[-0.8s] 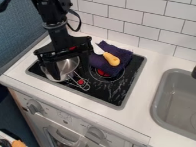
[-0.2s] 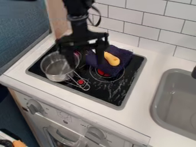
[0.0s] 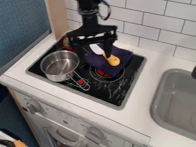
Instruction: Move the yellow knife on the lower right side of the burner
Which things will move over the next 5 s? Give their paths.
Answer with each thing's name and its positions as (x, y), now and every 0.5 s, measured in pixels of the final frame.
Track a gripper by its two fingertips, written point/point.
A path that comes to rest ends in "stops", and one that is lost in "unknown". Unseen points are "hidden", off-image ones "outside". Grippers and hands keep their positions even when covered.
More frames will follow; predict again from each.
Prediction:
yellow-handled toy knife: (107, 55) (107, 55) (107, 55) (106, 55) (106, 54) (107, 51) (109, 46) (112, 45) (116, 60) (121, 75) (126, 90)
black robot gripper: (81, 60)/(108, 57) (93, 59)/(115, 53) (100, 59)/(119, 53) (103, 62)/(119, 56) (106, 62)/(119, 56) (107, 60)/(119, 55) (107, 56)/(118, 53) (107, 55)/(118, 54) (110, 70)/(123, 71) (113, 84)/(127, 87) (117, 99)/(132, 104)

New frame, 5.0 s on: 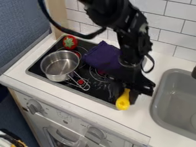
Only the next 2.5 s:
yellow-handled toy knife: (126, 90) (123, 95) (119, 100) (118, 101) stops
black robot gripper: (117, 99)/(132, 104) (111, 102)/(130, 109) (105, 106)/(127, 114) (101, 101)/(126, 110) (100, 87)/(126, 97) (99, 77)/(126, 86)

